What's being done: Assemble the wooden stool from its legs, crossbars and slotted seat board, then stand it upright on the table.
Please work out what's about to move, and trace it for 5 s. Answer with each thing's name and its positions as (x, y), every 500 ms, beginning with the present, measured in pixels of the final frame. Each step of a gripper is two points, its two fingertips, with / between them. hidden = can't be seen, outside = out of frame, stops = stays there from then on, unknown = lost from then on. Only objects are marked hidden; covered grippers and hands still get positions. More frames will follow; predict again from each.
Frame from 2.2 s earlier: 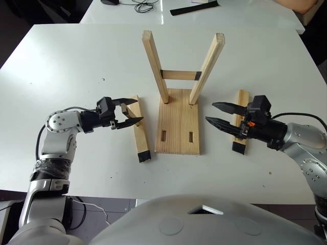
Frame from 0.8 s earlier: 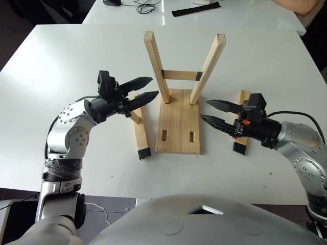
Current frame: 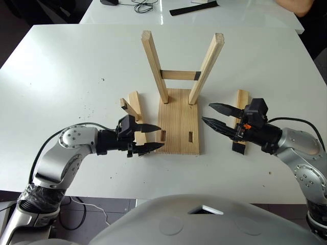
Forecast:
wooden leg with crossbar: (137, 122) (137, 121) (136, 118) (136, 118) (135, 117) (130, 104) (115, 71) hidden (205, 40) (213, 56) (220, 73)
left gripper: (161, 129)/(165, 144) (136, 143)/(136, 159) (118, 112)/(122, 127) (117, 111)/(131, 127) (123, 127)/(136, 140) (119, 117)/(129, 125) (104, 90)/(118, 94) outside (166, 72)/(174, 100) (171, 85)/(177, 110) (172, 96)/(178, 119)
right gripper: (208, 105)/(201, 117) (207, 108)/(200, 120) (207, 111)/(200, 122) (215, 114)/(206, 125) (214, 112)/(206, 124) (214, 113)/(205, 123) (217, 103)/(208, 114) (232, 67)/(231, 91) (238, 45)/(246, 84) (223, 54)/(229, 86) (212, 65)/(216, 90)

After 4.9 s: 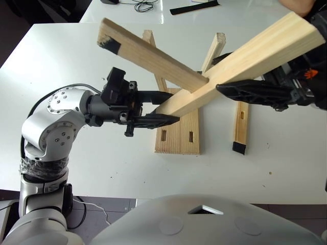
wooden leg with crossbar: (220, 69) (219, 88) (218, 106) (217, 122) (218, 123) (219, 125) (207, 122) (202, 123) (201, 126) (200, 130) (200, 131)
left gripper: (174, 95)/(180, 119) (164, 97)/(169, 119) (153, 99)/(159, 118) (145, 100)/(150, 117) (144, 98)/(149, 115) (143, 95)/(149, 113) (143, 95)/(150, 112) (142, 105)/(148, 122) (138, 123)/(144, 141) (135, 141)/(140, 159) (142, 151)/(147, 169)
right gripper: (212, 61)/(216, 87) (213, 79)/(215, 102) (215, 97)/(215, 117) (216, 112)/(214, 130) (216, 114)/(215, 132) (216, 116)/(215, 134) (204, 114)/(205, 131) (211, 117)/(208, 130) (232, 123)/(220, 132) (252, 130)/(232, 134) (257, 132)/(233, 135)

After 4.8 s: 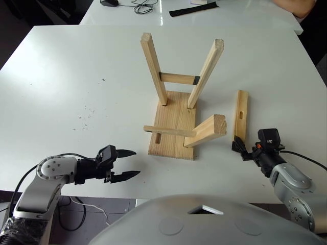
wooden stool seat with two legs: (177, 105) (177, 105) (177, 105) (177, 105) (178, 105) (178, 104) (178, 104) (178, 104) (178, 104) (175, 103) (170, 102)
wooden leg with crossbar: (200, 131) (200, 131) (200, 131) (200, 131) (204, 130) (206, 129) (206, 129) (206, 129) (206, 129) (205, 125) (204, 118)
wooden leg with slot: (241, 121) (241, 121) (241, 119) (244, 109) (255, 96) (282, 42) (269, 9) (236, 18) (208, 29) (171, 36) (128, 40)
left gripper: (136, 154)/(141, 171) (151, 147)/(156, 164) (149, 139)/(155, 156) (141, 141)/(145, 158) (142, 139)/(147, 155) (134, 53)/(147, 68) (176, 0)/(194, 19) (202, 0)/(214, 22) (209, 0)/(214, 23) (188, 8)/(191, 30) (147, 21)/(151, 42)
right gripper: (259, 133)/(235, 135) (254, 132)/(232, 135) (251, 130)/(232, 133) (255, 122)/(239, 124) (265, 112)/(249, 113) (293, 48)/(271, 50) (283, 2)/(259, 21) (259, 21)/(241, 48) (243, 49)/(232, 77) (246, 67)/(236, 93) (262, 79)/(248, 101)

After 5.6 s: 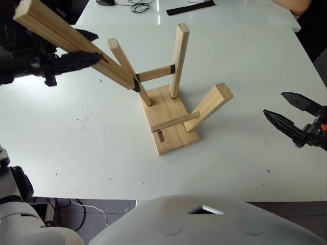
wooden leg with crossbar: (203, 110) (208, 111) (209, 111) (209, 111) (209, 111) (209, 111) (209, 112) (208, 114) (206, 116) (205, 118) (201, 120)
wooden leg with slot: (76, 45) (112, 97) (125, 106) (126, 111) (128, 118) (118, 105) (117, 93) (118, 91) (111, 90) (104, 89) (100, 89)
left gripper: (99, 37)/(103, 56) (134, 90)/(136, 108) (141, 98)/(144, 115) (142, 104)/(144, 120) (143, 110)/(146, 127) (131, 98)/(135, 113) (127, 85)/(133, 99) (128, 83)/(134, 96) (122, 82)/(127, 95) (116, 82)/(120, 94) (114, 82)/(117, 94)
right gripper: (281, 93)/(264, 110) (262, 101)/(247, 117) (245, 109)/(232, 126) (242, 112)/(229, 129) (244, 113)/(230, 128) (236, 110)/(222, 125) (219, 115)/(207, 130) (216, 119)/(204, 135) (222, 119)/(210, 135) (227, 118)/(215, 135) (223, 121)/(212, 138)

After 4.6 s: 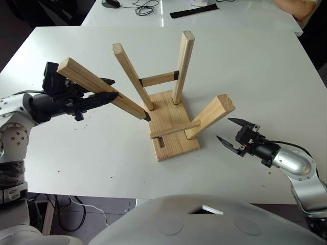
wooden stool seat with two legs: (166, 106) (165, 106) (163, 105) (164, 106) (164, 107) (164, 107) (164, 107) (164, 108) (166, 105) (162, 91) (163, 87)
wooden leg with crossbar: (205, 118) (200, 121) (196, 124) (200, 123) (204, 122) (204, 122) (204, 122) (204, 123) (201, 121) (201, 95) (202, 88)
wooden leg with slot: (102, 89) (99, 89) (96, 89) (107, 108) (117, 124) (122, 131) (124, 132) (125, 135) (133, 132) (145, 109) (151, 102)
left gripper: (115, 82)/(119, 93) (114, 82)/(117, 94) (113, 82)/(114, 95) (124, 101)/(125, 116) (133, 116)/(135, 132) (139, 124)/(141, 141) (140, 124)/(143, 141) (142, 128)/(143, 145) (147, 125)/(149, 141) (155, 103)/(160, 117) (159, 96)/(165, 110)
right gripper: (228, 118)/(216, 135) (222, 122)/(211, 138) (217, 125)/(205, 141) (231, 117)/(218, 134) (240, 112)/(226, 129) (242, 110)/(228, 128) (241, 110)/(228, 129) (241, 111)/(227, 129) (240, 111)/(226, 129) (223, 125)/(213, 146) (211, 115)/(201, 133)

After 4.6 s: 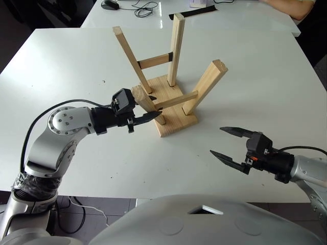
wooden stool seat with two legs: (161, 88) (163, 87) (165, 85) (163, 87) (158, 91) (162, 88) (167, 86) (163, 84) (167, 85) (170, 91) (170, 93)
wooden leg with crossbar: (201, 89) (203, 88) (205, 86) (201, 89) (194, 95) (197, 97) (203, 94) (198, 90) (196, 86) (213, 97) (216, 96)
wooden leg with slot: (148, 105) (152, 102) (155, 99) (150, 101) (139, 107) (143, 107) (151, 105) (146, 100) (142, 106) (158, 110) (163, 114)
left gripper: (157, 99)/(162, 112) (160, 96)/(165, 109) (163, 93)/(168, 107) (159, 96)/(163, 110) (150, 102)/(152, 117) (154, 102)/(155, 117) (161, 100)/(163, 115) (156, 95)/(159, 110) (144, 112)/(153, 127) (158, 117)/(160, 137) (158, 96)/(160, 118)
right gripper: (220, 128)/(210, 150) (209, 111)/(198, 129) (198, 94)/(187, 108) (224, 84)/(209, 96) (274, 80)/(254, 89) (217, 74)/(195, 83) (326, 82)/(310, 82) (255, 73)/(224, 82) (237, 57)/(206, 78) (236, 88)/(209, 106) (222, 122)/(206, 145)

